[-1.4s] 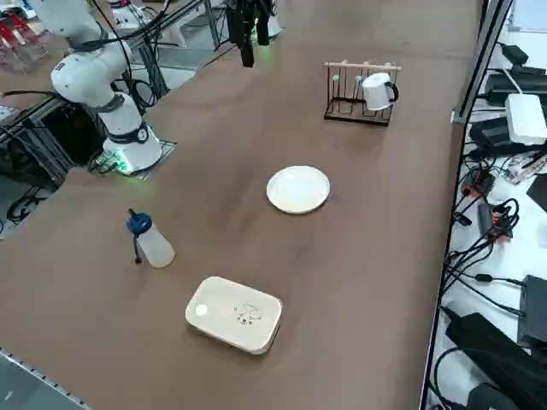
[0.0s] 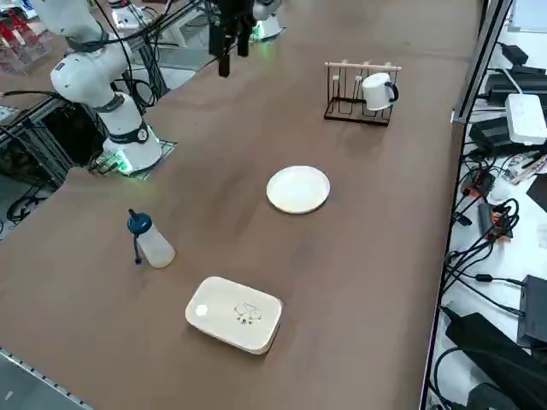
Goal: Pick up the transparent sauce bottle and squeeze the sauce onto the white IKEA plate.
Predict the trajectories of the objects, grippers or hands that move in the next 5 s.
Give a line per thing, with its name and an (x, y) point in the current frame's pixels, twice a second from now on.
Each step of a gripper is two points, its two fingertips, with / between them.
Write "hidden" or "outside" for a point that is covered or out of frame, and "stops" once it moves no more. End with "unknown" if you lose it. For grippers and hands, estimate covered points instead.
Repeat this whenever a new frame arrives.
gripper: (222, 77)/(243, 58) (195, 83)/(226, 76) (193, 94)/(226, 107) (181, 127)/(207, 154) (167, 163)/(186, 192) (157, 202)/(170, 229) (152, 211)/(162, 236) (151, 218)/(159, 242) (141, 225)/(149, 251) (129, 228)/(136, 254) (128, 234)/(132, 250)

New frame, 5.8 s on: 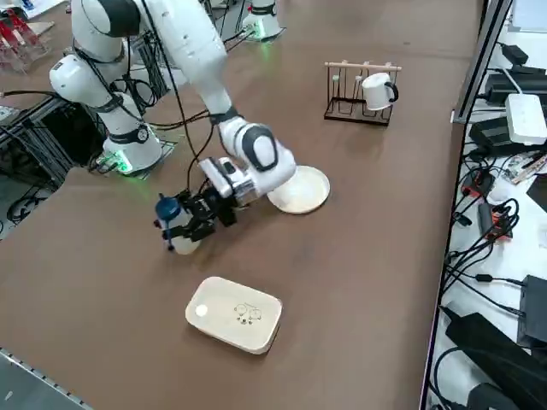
transparent sauce bottle with blue cap: (178, 225) (215, 196) (253, 167) (281, 147) (300, 135) (310, 129) (316, 123) (316, 126) (314, 131) (312, 135) (314, 142)
gripper: (153, 228)/(159, 239) (196, 203)/(206, 215) (233, 175)/(245, 186) (264, 157)/(276, 166) (285, 147)/(295, 152) (299, 139)/(309, 142) (305, 132)/(315, 134) (301, 132)/(311, 134) (296, 138)/(306, 140) (299, 139)/(309, 140) (303, 146)/(313, 146)

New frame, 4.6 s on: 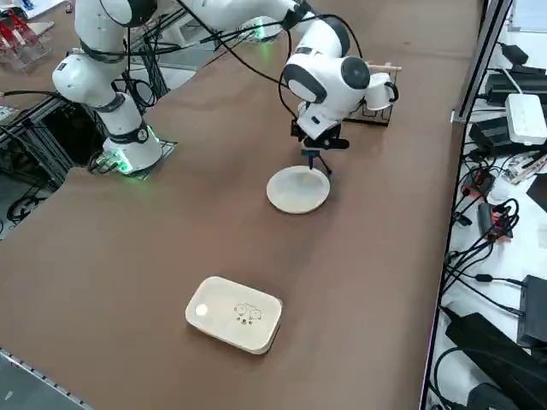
transparent sauce bottle with blue cap: (311, 137) (315, 143) (313, 153) (305, 156) (298, 160) (291, 163) (294, 156) (297, 149) (302, 144) (312, 146) (311, 152)
gripper: (300, 140)/(310, 141) (304, 147)/(315, 147) (303, 153)/(314, 153) (296, 152)/(307, 152) (288, 151)/(299, 151) (279, 154)/(290, 154) (280, 144)/(292, 144) (282, 138)/(293, 137) (297, 133)/(308, 133) (309, 137)/(319, 137) (313, 145)/(323, 145)

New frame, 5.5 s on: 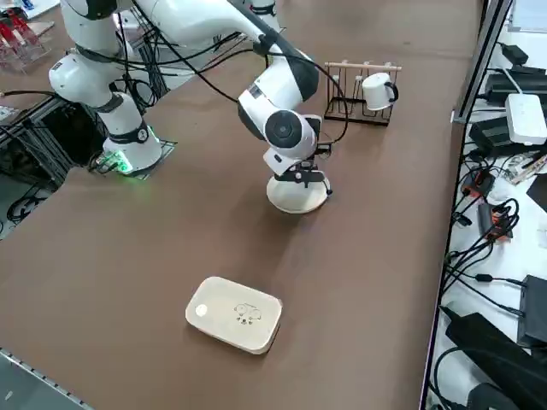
transparent sauce bottle with blue cap: (307, 160) (308, 152) (310, 144) (310, 138) (309, 133) (309, 128) (289, 140) (264, 156) (238, 173) (197, 195) (156, 217)
gripper: (304, 153)/(314, 153) (298, 153)/(308, 154) (298, 151)/(308, 152) (308, 143)/(318, 144) (307, 141)/(317, 143) (301, 143)/(312, 145) (284, 140)/(294, 145) (249, 154)/(258, 162) (215, 182)/(222, 192) (171, 205)/(175, 215) (127, 229)/(130, 238)

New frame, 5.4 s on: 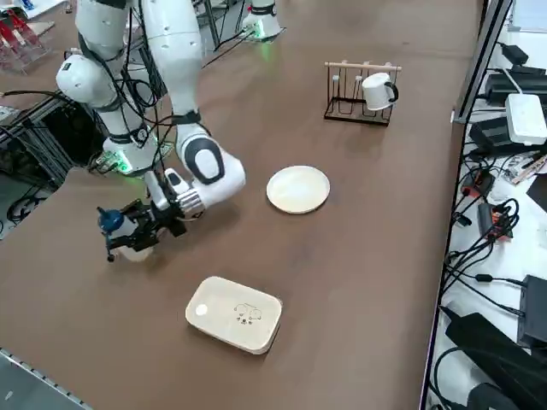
transparent sauce bottle with blue cap: (125, 234) (114, 242) (114, 246) (118, 248) (120, 246) stops
gripper: (102, 238)/(105, 248) (87, 248)/(89, 258) (90, 250)/(93, 259) (98, 252)/(101, 261) (99, 251)/(102, 261) (103, 242)/(111, 264) (107, 238)/(117, 262) (108, 237)/(118, 261) (115, 233)/(127, 256) (124, 230)/(137, 252) (146, 225)/(159, 246)

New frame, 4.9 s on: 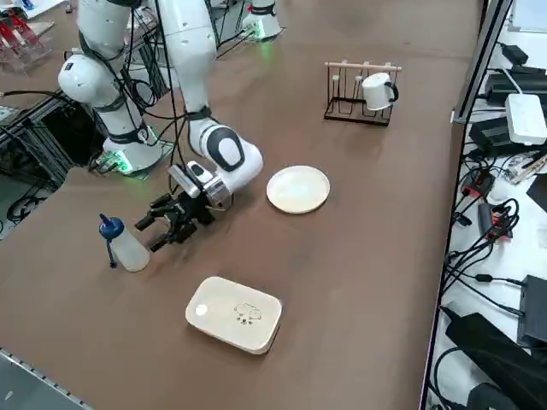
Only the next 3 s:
gripper: (138, 228)/(153, 249) (181, 210)/(194, 231) (216, 196)/(236, 219) (240, 182)/(266, 204) (260, 157)/(290, 171) (270, 126)/(304, 128) (265, 86)/(293, 72)

